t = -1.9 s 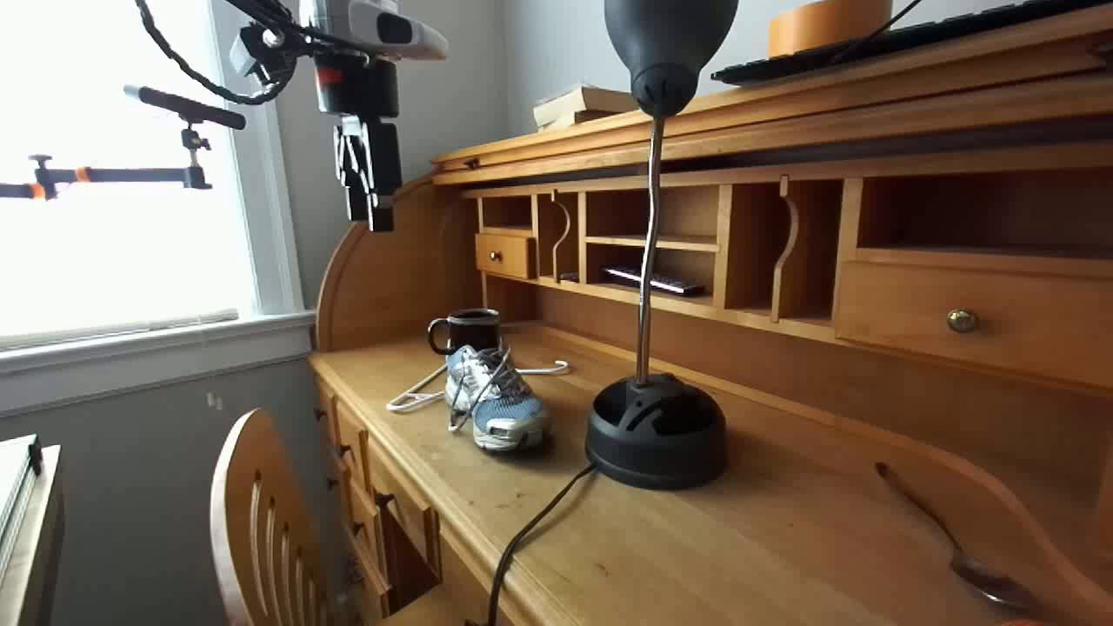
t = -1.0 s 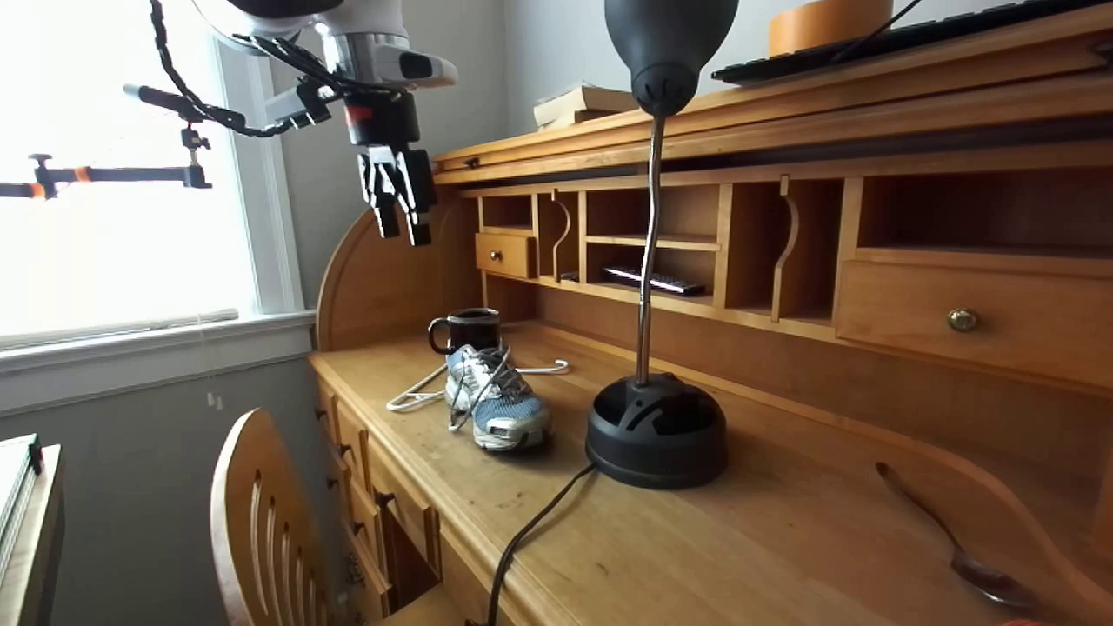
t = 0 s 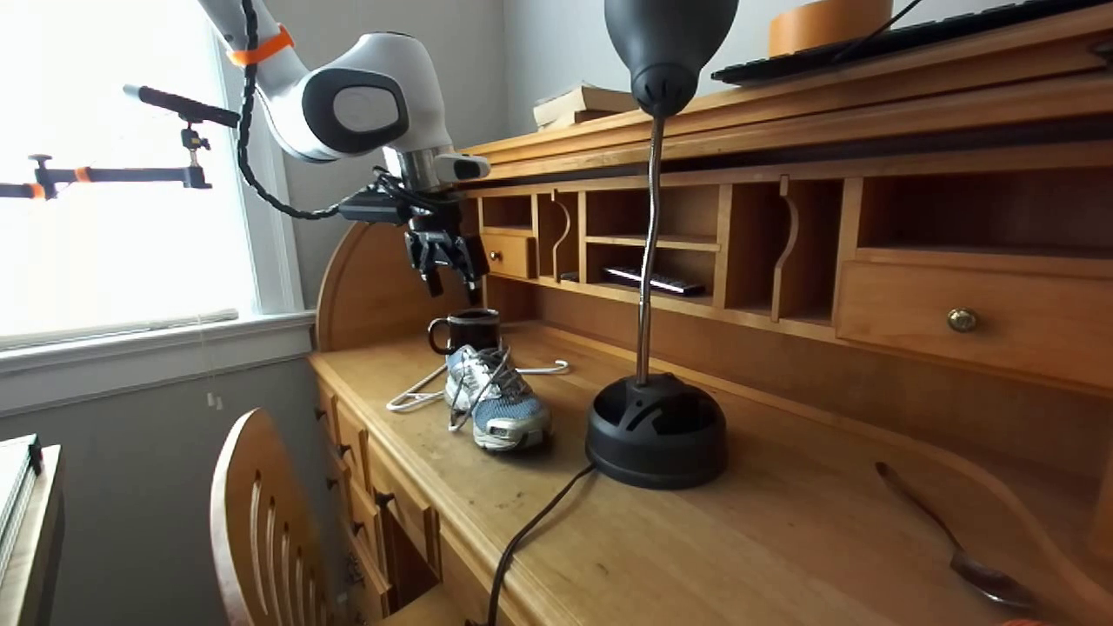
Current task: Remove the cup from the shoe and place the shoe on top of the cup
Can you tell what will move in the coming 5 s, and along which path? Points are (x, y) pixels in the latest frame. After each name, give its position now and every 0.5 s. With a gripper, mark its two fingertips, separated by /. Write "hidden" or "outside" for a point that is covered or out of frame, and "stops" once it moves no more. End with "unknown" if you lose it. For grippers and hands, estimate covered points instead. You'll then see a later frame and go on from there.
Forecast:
black mug: (470, 337) (477, 337) (485, 336) (493, 334) (500, 316) (496, 301) (479, 290) (442, 326) (410, 370) (429, 397) (443, 407)
blue and white sneaker: (496, 400) (505, 397) (513, 394) (522, 391) stops
gripper: (476, 304)/(439, 297) (479, 318)/(443, 310) (483, 336)/(465, 330) (491, 328)/(488, 327) (503, 312)/(500, 311) (500, 287)/(497, 286) (480, 281)/(477, 280) (441, 315)/(439, 314) (412, 361)/(410, 359) (432, 392)/(430, 390) (447, 398)/(442, 393)

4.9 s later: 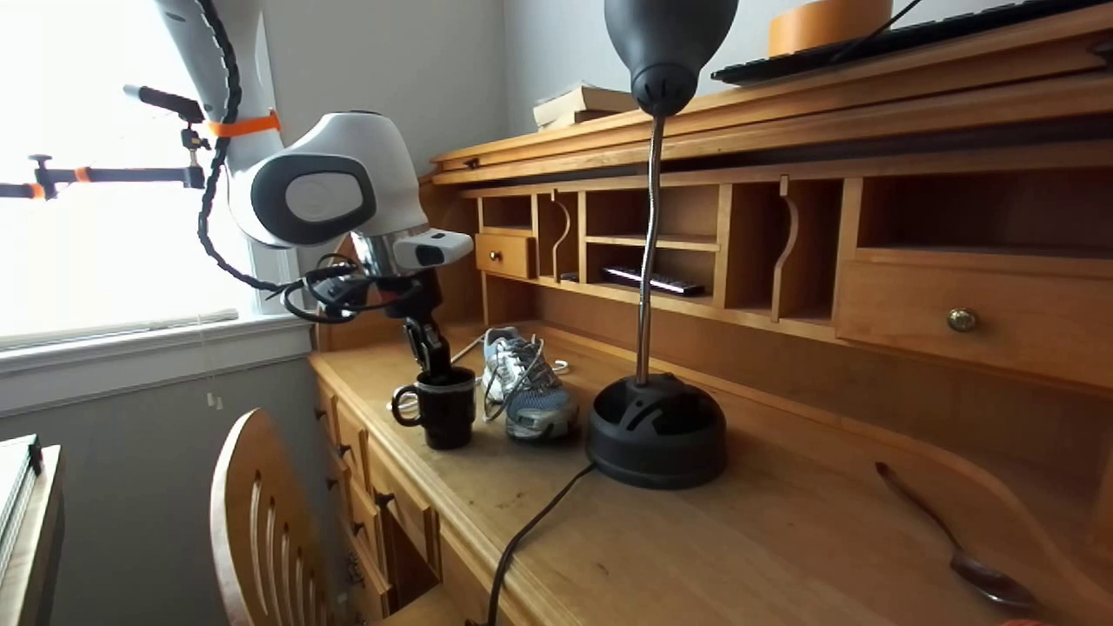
blue and white sneaker: (529, 388) (529, 388) (529, 388) (529, 388) (529, 388) (529, 388) (531, 387) (533, 383) (531, 370) (522, 346) (508, 313)
gripper: (443, 397)/(441, 395) (466, 383)/(452, 371) (477, 349)/(458, 333) (492, 329)/(479, 317) (487, 326)/(481, 322) (502, 345)/(500, 341) (508, 362)/(509, 358) (520, 359)/(520, 358) (524, 351)/(524, 350) (525, 325)/(524, 325) (501, 289)/(500, 290)

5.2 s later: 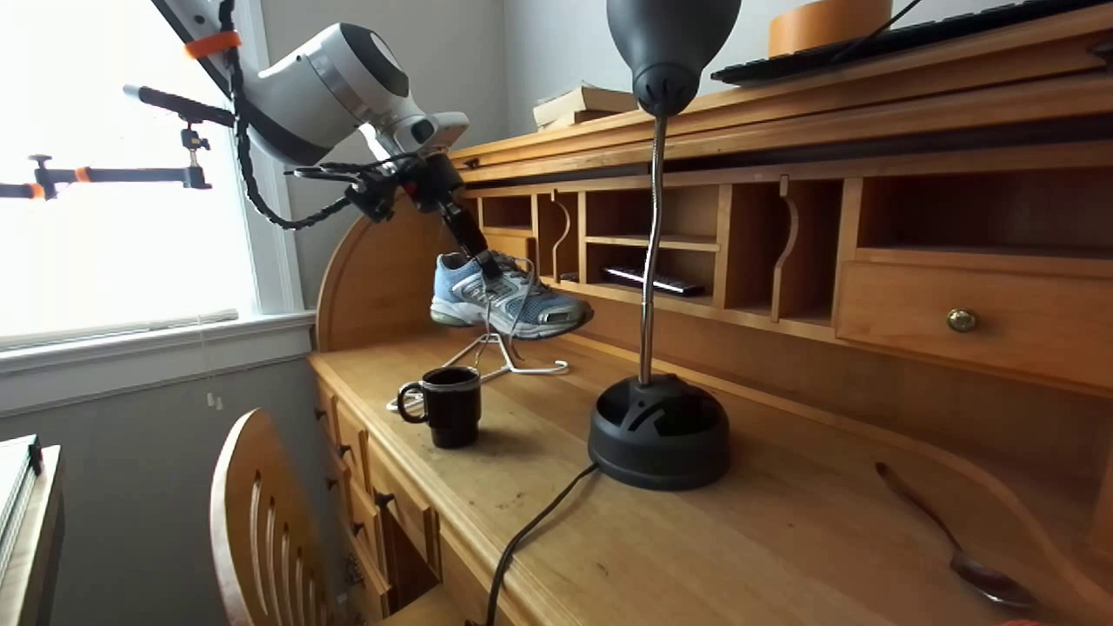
blue and white sneaker: (503, 299) (482, 303) (461, 306) (450, 318) (448, 329) (451, 336) (455, 340) stops
gripper: (497, 276)/(497, 277) (477, 270)/(476, 272) (451, 277)/(452, 278) (438, 290)/(439, 290) (435, 301)/(437, 301) (435, 312)/(437, 312) stops

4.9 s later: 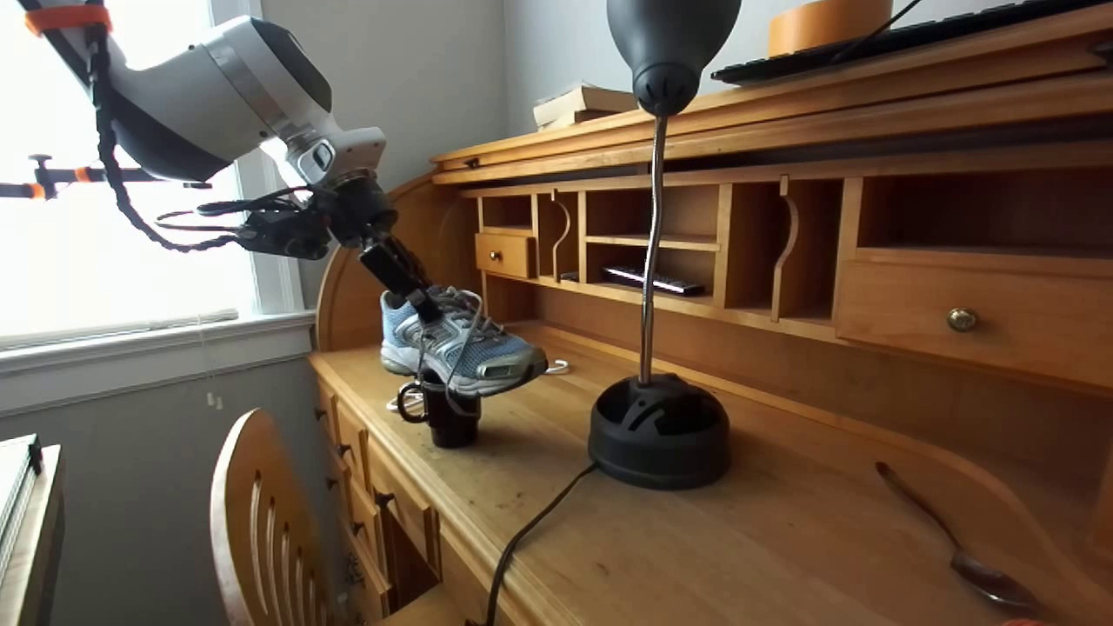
gripper: (437, 318)/(440, 318) (435, 319)/(439, 318) (433, 319)/(439, 318) (424, 314)/(438, 312) (420, 309)/(437, 307) (421, 305)/(437, 303) (420, 305)/(435, 302) (412, 311)/(423, 303) (415, 303)/(421, 296) (421, 284)/(423, 278) (403, 254)/(396, 254)

